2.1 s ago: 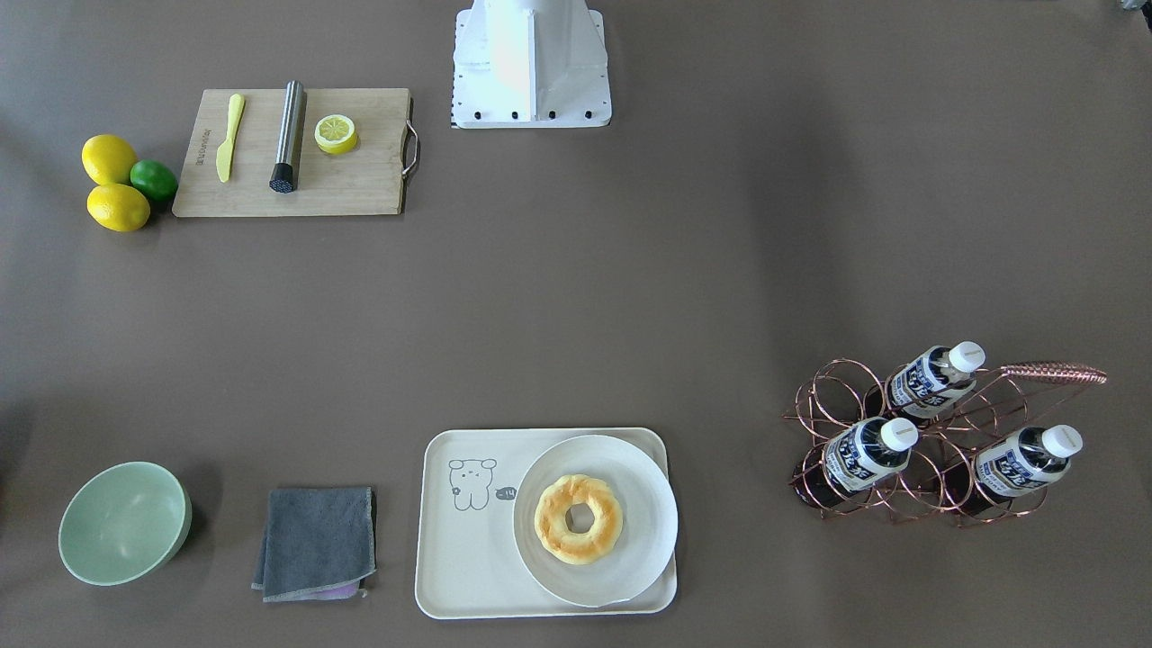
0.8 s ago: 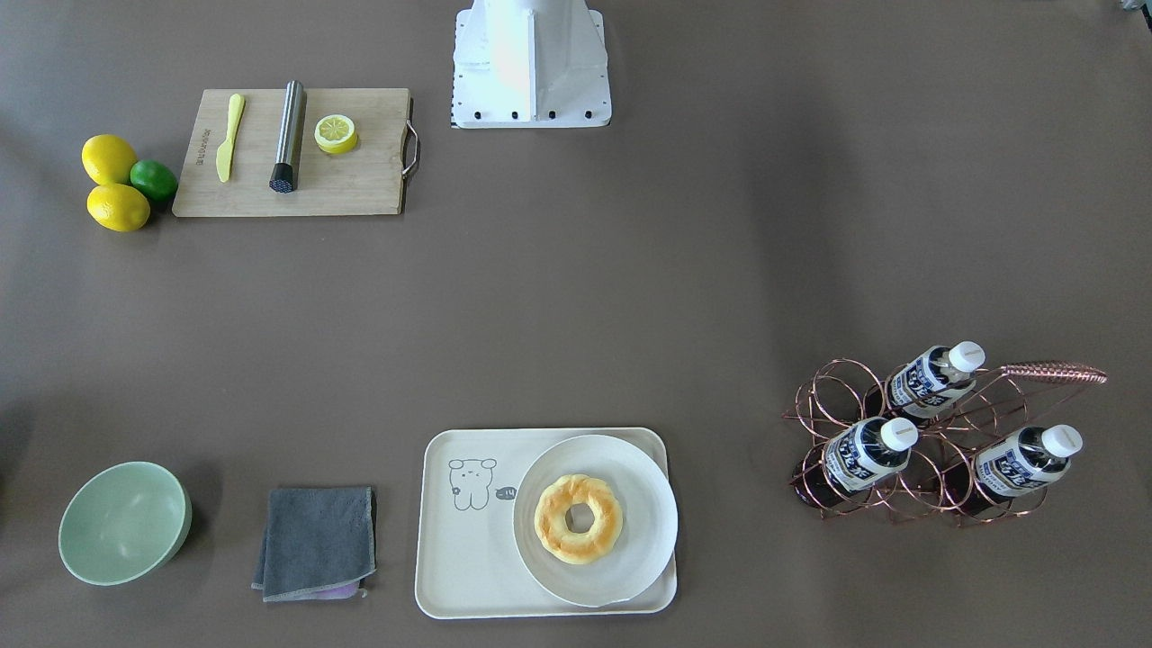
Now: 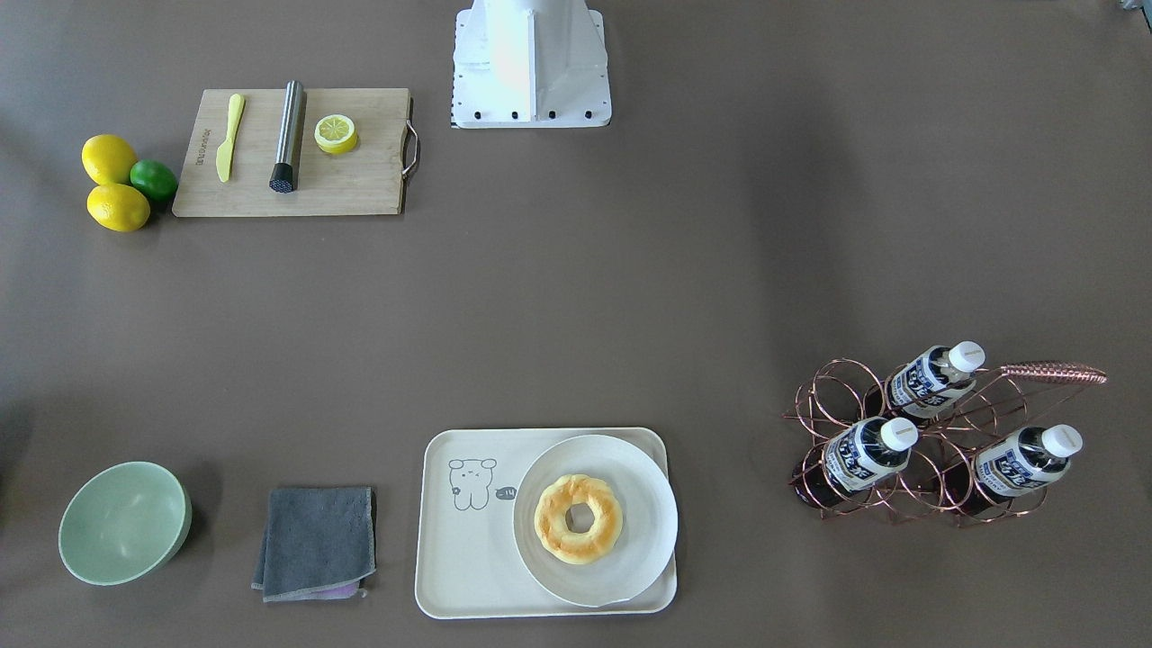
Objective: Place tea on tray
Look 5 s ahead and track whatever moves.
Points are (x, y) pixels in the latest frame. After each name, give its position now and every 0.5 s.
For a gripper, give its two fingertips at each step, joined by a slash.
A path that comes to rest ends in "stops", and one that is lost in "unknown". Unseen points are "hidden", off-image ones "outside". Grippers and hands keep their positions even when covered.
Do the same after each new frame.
robot's left gripper: outside outside outside outside (1141, 229)/(1075, 213) (1051, 277)/(977, 263) (1009, 292)/(937, 275) (997, 319)/(925, 298) (1005, 349)/(928, 331) (1011, 363)/(933, 347) (995, 366)/(931, 354)

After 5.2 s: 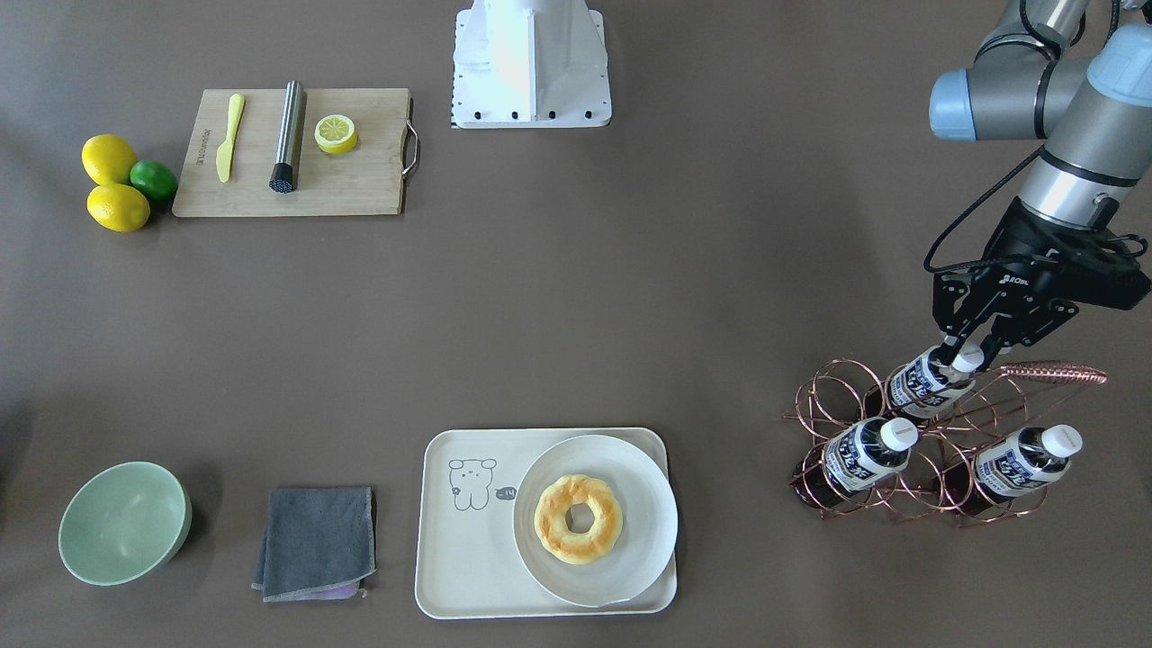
tea bottle with white cap: (923, 383) (931, 378) (969, 355) (1009, 323) (893, 274) (777, 225) (657, 207) (605, 209) (563, 212) (542, 226) (540, 226)
robot's left gripper: (976, 367)/(942, 361) (977, 362)/(948, 356) (1043, 344)/(1013, 337) (1118, 282)/(1089, 271) (1034, 207)/(1006, 192) (857, 179)/(830, 162) (706, 159)/(675, 147) (625, 155)/(594, 148) (583, 169)/(554, 163) (559, 187)/(531, 181) (557, 192)/(530, 187)

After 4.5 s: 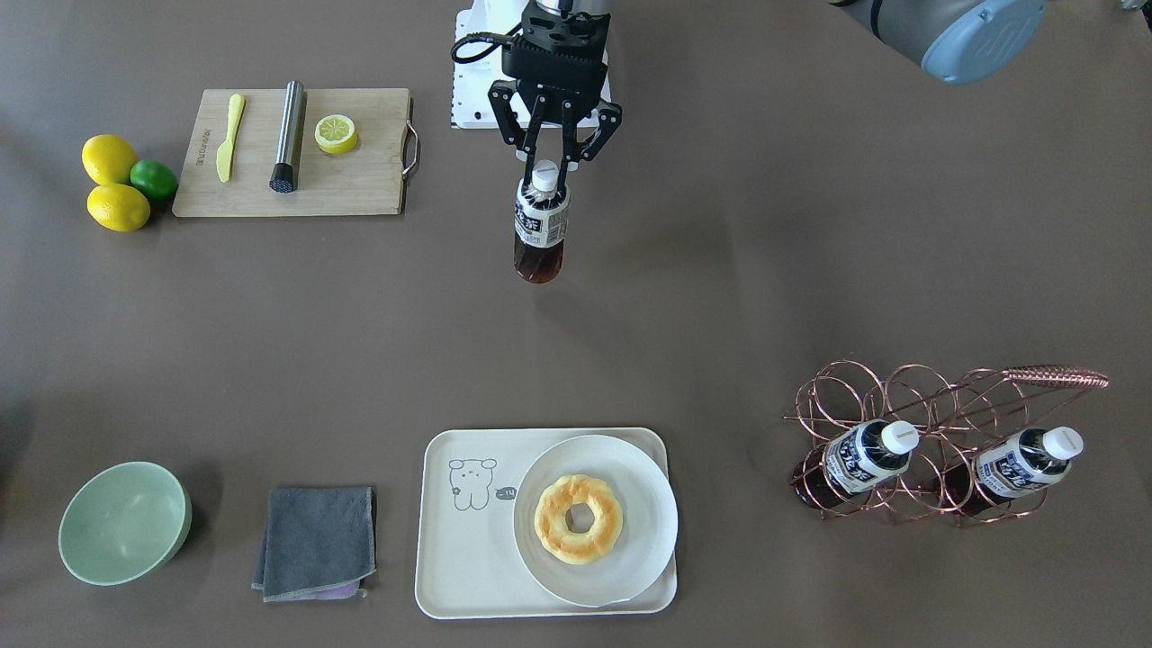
robot's left gripper: (558, 188)/(531, 182) (557, 192)/(530, 187) (558, 191)/(532, 185) (560, 193)/(535, 188) (558, 193)/(533, 188) (561, 194)/(527, 188) (578, 185)/(507, 172) (639, 180)/(565, 164) (761, 197)/(686, 178) (893, 235)/(819, 211) (1028, 272)/(952, 247)
robot's right gripper: outside outside outside outside outside outside outside outside (78, 187)/(3, 212) (321, 184)/(248, 202) (500, 149)/(422, 157)

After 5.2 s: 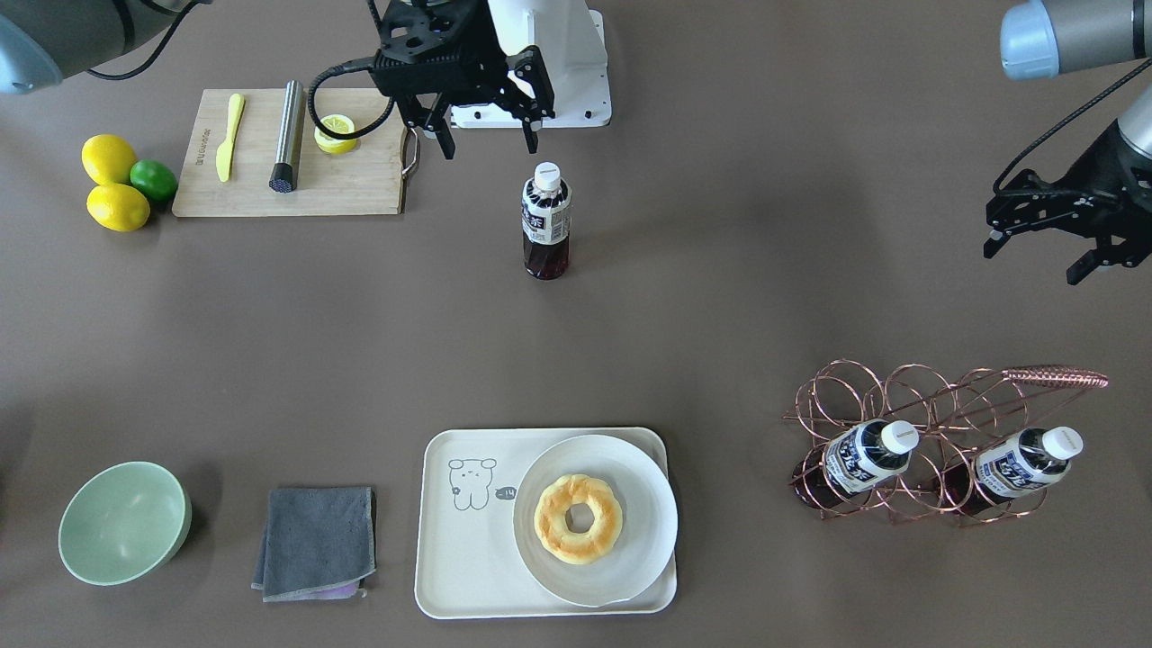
tea bottle with white cap: (545, 225) (545, 225) (545, 225) (545, 225) (545, 225) (546, 225) (547, 228) (524, 284) (485, 377) (457, 456) (444, 508)
robot's left gripper: (1067, 279)/(989, 254) (1085, 284)/(1007, 258) (1086, 283)/(1007, 258) (1087, 280)/(1009, 255) (1087, 278)/(1009, 253) (1088, 277)/(1010, 252) (1087, 276)/(1009, 252) (1091, 276)/(1012, 252) (1150, 253)/(1072, 227) outside/(1110, 198) outside/(1111, 185)
robot's right gripper: (536, 148)/(460, 154) (566, 162)/(498, 163) (572, 169)/(513, 169) (574, 172)/(538, 172) (570, 177)/(537, 177) (570, 180)/(534, 180) (564, 185)/(539, 185) (550, 205)/(522, 205) (490, 312)/(459, 312) (456, 448)/(423, 447) (451, 495)/(418, 496)

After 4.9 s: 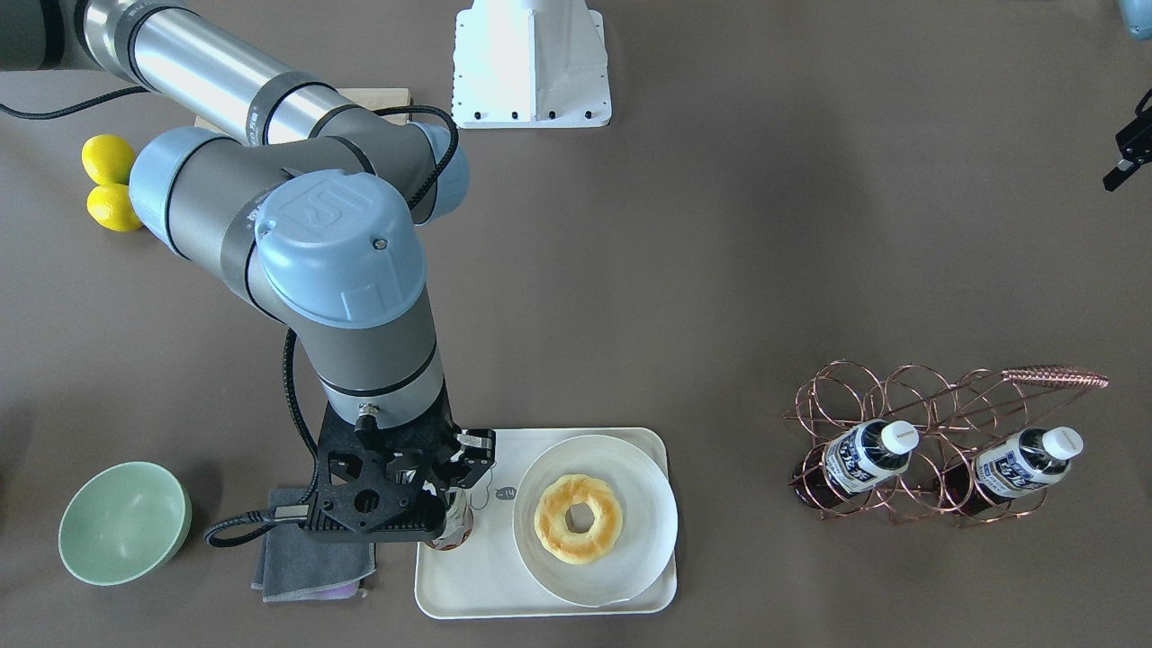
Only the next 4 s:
robot's left gripper: outside/(1111, 186) outside/(1112, 183) outside/(1113, 183) outside/(1115, 187) outside/(1121, 200) outside/(1141, 216) outside outside outside
robot's right gripper: (449, 494)/(416, 495) (467, 485)/(435, 486) (471, 480)/(435, 481) (485, 470)/(391, 475) (281, 390)/(182, 403) (37, 299)/outside outside outside outside

